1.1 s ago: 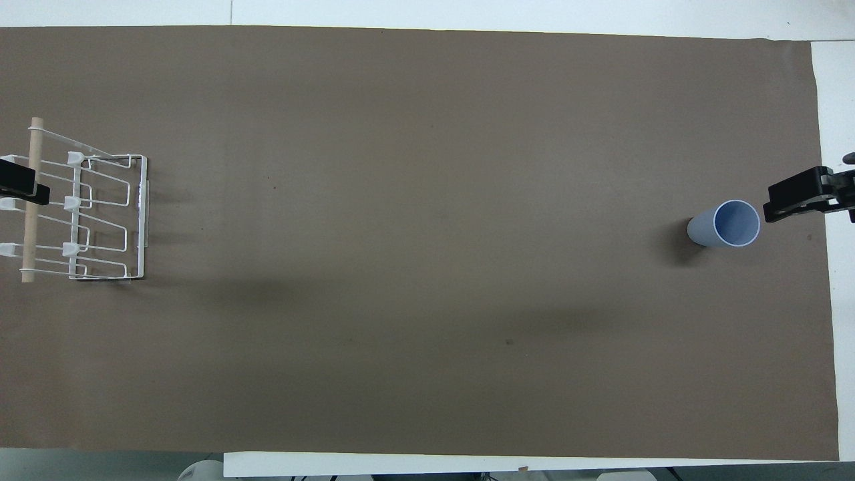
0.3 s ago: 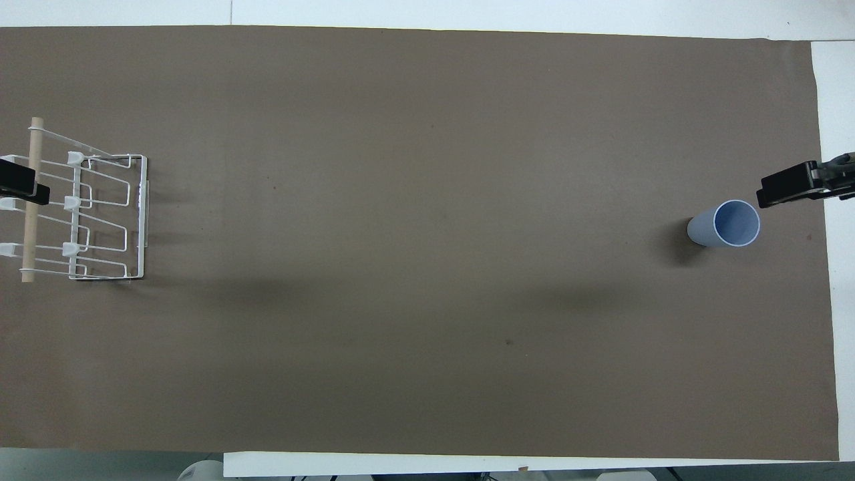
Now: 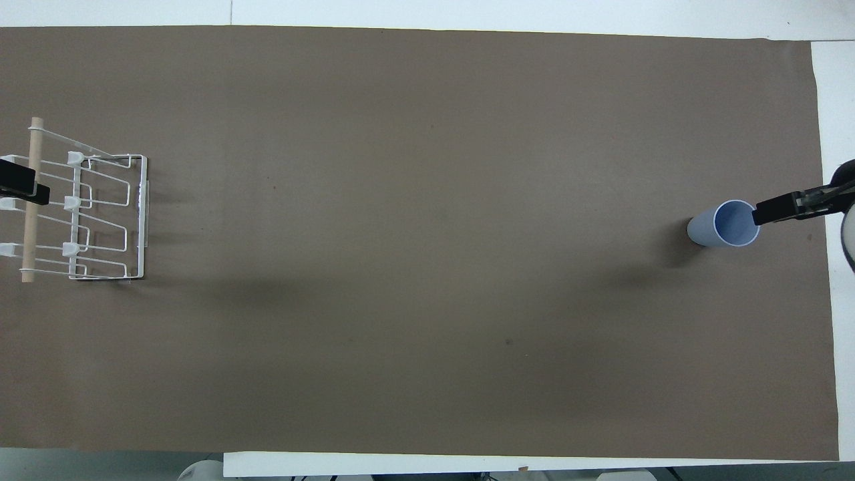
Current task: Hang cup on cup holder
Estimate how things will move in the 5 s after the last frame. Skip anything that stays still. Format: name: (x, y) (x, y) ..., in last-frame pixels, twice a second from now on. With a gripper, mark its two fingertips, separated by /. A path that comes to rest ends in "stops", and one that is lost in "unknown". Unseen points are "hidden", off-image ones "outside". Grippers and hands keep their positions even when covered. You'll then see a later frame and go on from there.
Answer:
blue cup: (724, 224) (724, 224) (724, 224) (716, 225) (647, 216) (495, 202) (416, 215) (387, 224) (379, 229) (339, 222) (248, 203)
robot's left gripper: (40, 195)/outside (40, 195)/outside (42, 195)/outside (42, 206)/outside (61, 187)/outside (177, 159)/(148, 229) (292, 176)/(284, 247) (338, 188)/(336, 255) (374, 206)/(371, 264) (367, 215)/(365, 264) (238, 184)/(234, 231)
robot's right gripper: (820, 208)/(758, 217) (779, 213)/(731, 225) (766, 221)/(730, 230) (742, 228)/(739, 229) (672, 215)/(670, 215) (505, 203)/(503, 203) (427, 230)/(426, 229) (412, 238)/(411, 237) (397, 244)/(395, 243) (410, 241)/(394, 230) (619, 206)/(563, 205)

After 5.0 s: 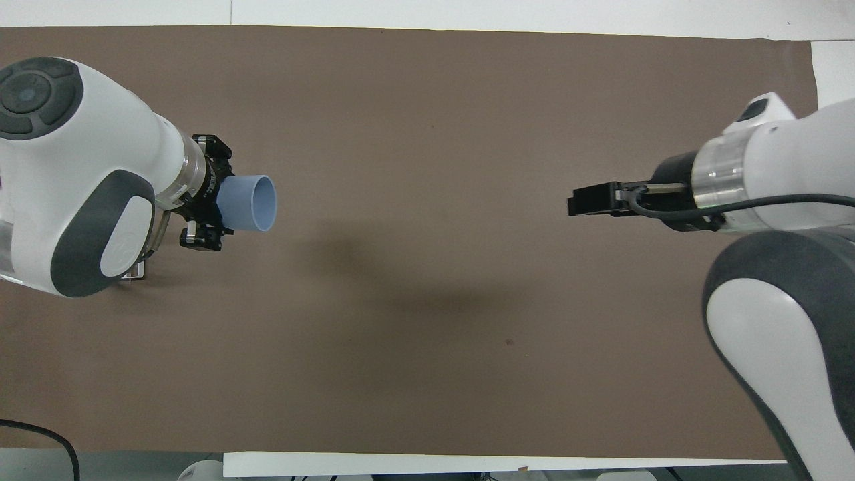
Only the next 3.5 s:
blue cup: (242, 202) hidden (44, 122) (41, 143) (51, 146) hidden (96, 166) (96, 166)
robot's left gripper: (227, 182)/(222, 228) (84, 134)/(70, 179) (40, 102)/(29, 149) (30, 124)/(21, 171) (44, 122)/(32, 168) (13, 87)/(4, 148) outside outside
robot's right gripper: (639, 207)/(581, 208) (835, 217)/(751, 216) (833, 216)/(752, 220) (847, 220)/(767, 223) outside/(786, 224) stops

